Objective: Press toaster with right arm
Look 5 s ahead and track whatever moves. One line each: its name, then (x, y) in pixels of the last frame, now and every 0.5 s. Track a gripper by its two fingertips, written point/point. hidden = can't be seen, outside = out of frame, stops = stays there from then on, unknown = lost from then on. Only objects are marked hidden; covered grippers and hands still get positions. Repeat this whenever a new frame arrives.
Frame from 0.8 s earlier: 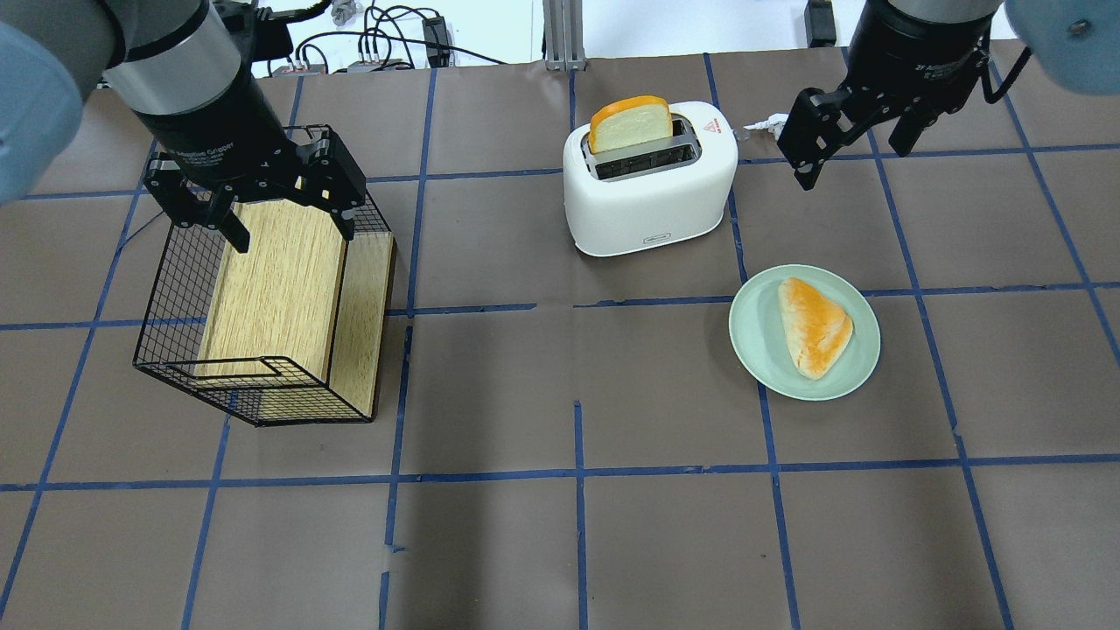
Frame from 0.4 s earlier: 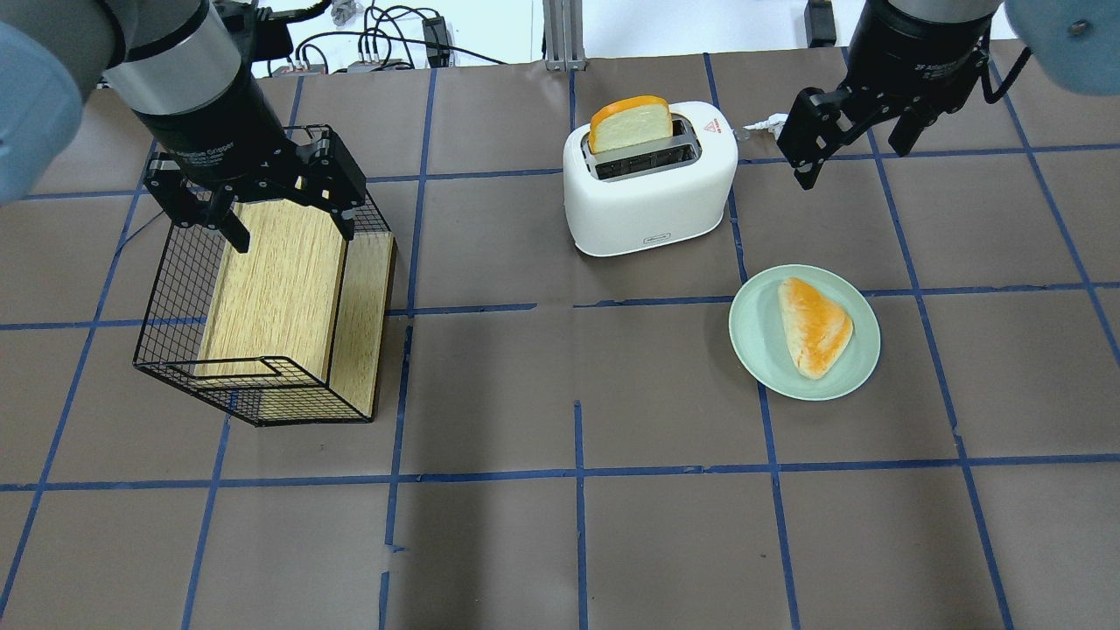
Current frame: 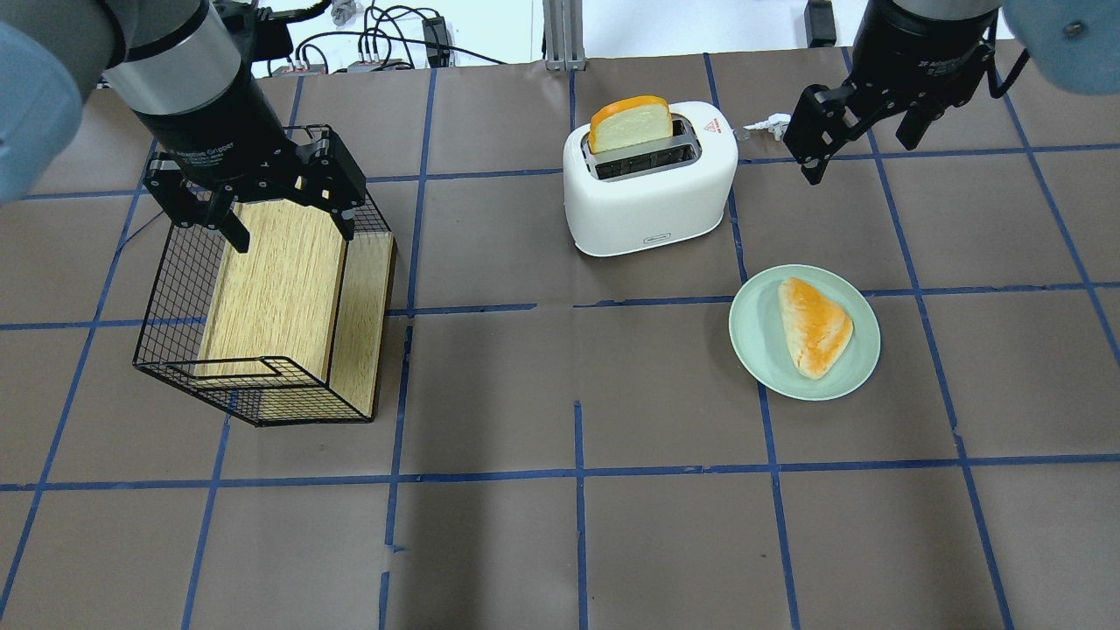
right gripper: (814, 180)/(907, 145) (814, 153)/(878, 131) (817, 112)/(826, 109) (790, 117)/(798, 114) (766, 121)/(773, 120) (759, 125)/(766, 124) (752, 130)/(759, 128) (747, 136)/(754, 134) (743, 143)/(750, 141) (740, 149)/(747, 148) (738, 153)/(745, 151)

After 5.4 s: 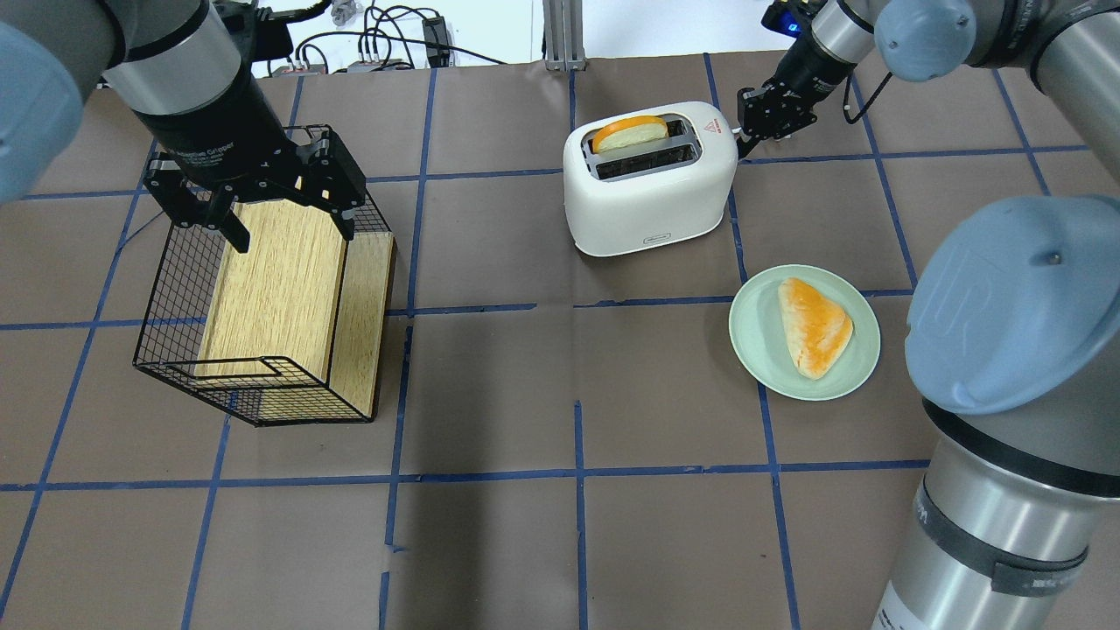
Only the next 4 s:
right gripper: (737, 154)/(744, 152) (742, 138)/(755, 136) (748, 122)/(766, 119) (758, 128)/(800, 112) (770, 138)/(841, 107) (807, 192)/(889, 157) (800, 182)/(888, 147) (794, 173)/(887, 138) (793, 175)/(884, 140)

